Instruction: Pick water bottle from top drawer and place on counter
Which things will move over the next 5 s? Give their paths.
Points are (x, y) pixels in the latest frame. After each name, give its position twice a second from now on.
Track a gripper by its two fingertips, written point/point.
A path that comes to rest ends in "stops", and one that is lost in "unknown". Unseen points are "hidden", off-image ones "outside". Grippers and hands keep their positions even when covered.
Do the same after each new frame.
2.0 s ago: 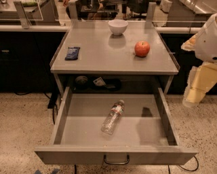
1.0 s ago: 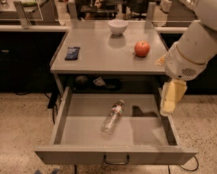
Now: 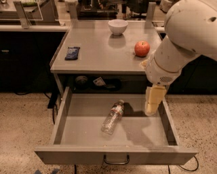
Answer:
robot gripper with yellow fingers: (149, 114)/(140, 65) (143, 115)/(134, 70) (137, 116)/(127, 76) (132, 117)/(120, 81) (128, 121)/(115, 85) (122, 126)/(108, 93) (118, 132)/(102, 102) (117, 133)/(102, 103) (118, 136)/(104, 105) (115, 133)/(105, 111) (114, 131)/(107, 116)

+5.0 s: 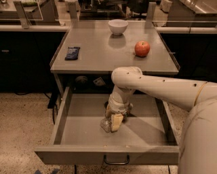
clear plastic water bottle: (116, 118) (117, 118) (117, 119) (118, 105) (118, 91) (118, 73) (117, 62) (113, 56) (109, 50) (107, 48) (108, 50)
robot gripper with yellow fingers: (114, 131)/(107, 116) (113, 130)/(108, 118) (113, 129)/(108, 119) (113, 116)/(108, 105) (113, 103)/(108, 91) (113, 85)/(106, 73) (112, 74)/(105, 61) (109, 68)/(102, 56) (105, 62)/(98, 50) (103, 59)/(97, 48) (104, 61)/(99, 50)

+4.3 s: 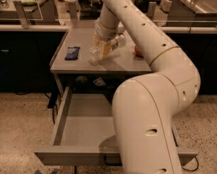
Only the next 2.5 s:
clear plastic water bottle: (106, 47) (108, 50) (110, 52) stops
robot gripper with yellow fingers: (103, 59)/(96, 48) (104, 60)/(98, 49) (105, 62)/(100, 51) (106, 63)/(101, 52) (105, 63)/(100, 51) (105, 62)/(100, 50)

